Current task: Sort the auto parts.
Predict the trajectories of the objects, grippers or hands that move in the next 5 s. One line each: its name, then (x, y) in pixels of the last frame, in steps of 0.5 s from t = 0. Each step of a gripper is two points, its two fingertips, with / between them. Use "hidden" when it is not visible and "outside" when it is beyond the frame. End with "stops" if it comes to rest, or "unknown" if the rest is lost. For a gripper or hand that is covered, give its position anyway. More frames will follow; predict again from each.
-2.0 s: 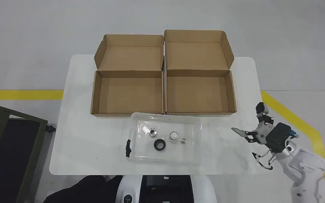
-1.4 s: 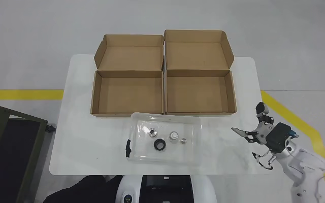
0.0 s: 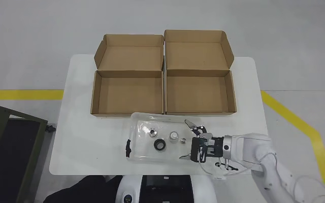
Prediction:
white plastic bottle: (174, 137) (174, 137) (174, 137) (174, 137) (175, 136) (178, 132) (191, 115) (205, 99) (198, 100) (187, 105) (180, 105)
robot's right gripper: (180, 159)/(184, 122) (174, 158)/(176, 122) (171, 151)/(172, 125) (170, 142)/(171, 130) (171, 142)/(172, 129) (169, 140)/(171, 126) (180, 122)/(182, 106) (202, 104)/(205, 87) (210, 102)/(213, 85) (187, 112)/(189, 96) (174, 111)/(177, 99)

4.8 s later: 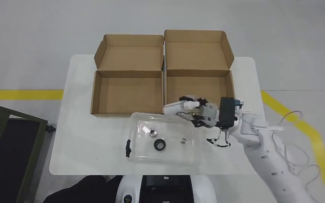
white plastic bottle: (180, 108) (180, 101) (180, 96) stops
robot's right gripper: (177, 113)/(180, 99) (174, 106)/(178, 94) (176, 98)/(181, 88) (176, 96)/(181, 87) (175, 96)/(182, 86) (173, 104)/(189, 79) (176, 120)/(189, 86) (175, 147)/(181, 110) (178, 157)/(181, 122) (179, 155)/(181, 124) (181, 152)/(182, 128)

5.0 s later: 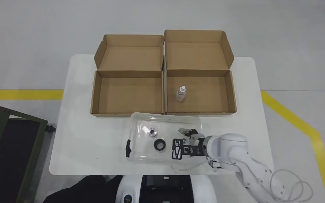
small metal part with translucent cap: (183, 141) (183, 141) (183, 141) hidden (176, 127) (182, 117) (191, 109) (191, 107) (184, 113) (185, 112) (191, 105)
robot's right gripper: (181, 152)/(182, 128) (181, 146)/(181, 132) (178, 141)/(178, 137) (172, 137)/(172, 133) (171, 129)/(172, 124) (178, 120)/(179, 114) (189, 111)/(191, 104) (193, 106)/(194, 99) (180, 116)/(181, 110) (181, 114)/(183, 110) (190, 101)/(192, 98)

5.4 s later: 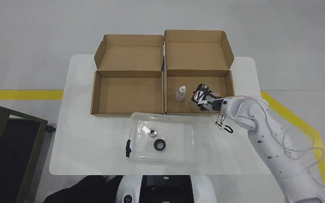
robot's right gripper: (191, 98)/(193, 95) (192, 97)/(194, 94) (189, 100)/(193, 90) (187, 109)/(200, 81) (185, 127)/(195, 94) (174, 156)/(177, 119) (166, 160)/(168, 125) (163, 157)/(164, 126) (159, 157)/(160, 131) (157, 156)/(157, 137) (156, 155)/(155, 139)

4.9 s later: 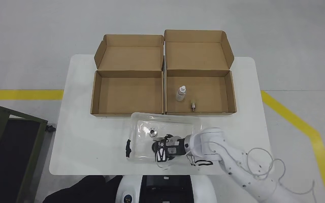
black cylindrical bushing: (157, 147) (159, 142) (164, 134) (168, 125) (176, 112) (189, 93) (182, 102) (156, 118) (147, 104) (141, 97) (143, 98)
robot's right gripper: (156, 155)/(155, 140) (158, 150)/(158, 134) (160, 143)/(161, 124) (161, 140)/(163, 119) (174, 123)/(178, 99) (186, 104)/(192, 80) (178, 114)/(183, 89) (152, 128)/(156, 106) (141, 112)/(146, 95) (137, 105)/(142, 90) (141, 104)/(145, 91)

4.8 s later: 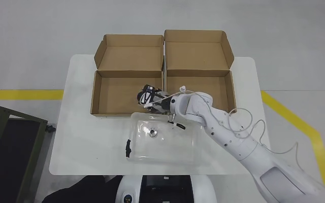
black cylindrical bushing: (143, 97) (144, 100) (145, 100) (149, 102) stops
silver metal flange: (153, 132) (153, 132) (153, 132) (153, 132) (153, 132) hidden hidden hidden hidden (147, 134) (143, 132)
robot's right gripper: (139, 104)/(144, 91) (142, 105)/(147, 92) (142, 106)/(148, 91) (135, 109)/(144, 83) (135, 137)/(140, 107) (141, 152)/(144, 121) (145, 149)/(147, 121) (148, 145)/(151, 120) (148, 140)/(150, 125) (144, 139)/(145, 129) (137, 137)/(138, 126)

